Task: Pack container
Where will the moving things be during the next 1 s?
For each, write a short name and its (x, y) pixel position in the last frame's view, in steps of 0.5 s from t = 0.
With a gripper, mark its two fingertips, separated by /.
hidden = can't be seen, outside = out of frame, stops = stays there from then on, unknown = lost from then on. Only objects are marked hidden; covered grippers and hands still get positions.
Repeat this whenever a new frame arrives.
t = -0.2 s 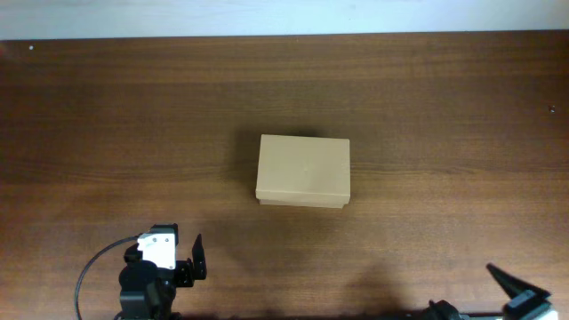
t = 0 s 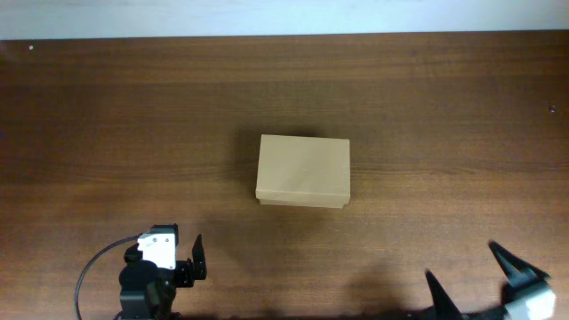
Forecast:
robot's right gripper: (429, 271)/(488, 243) (400, 228)/(450, 217) (393, 235)/(438, 230)

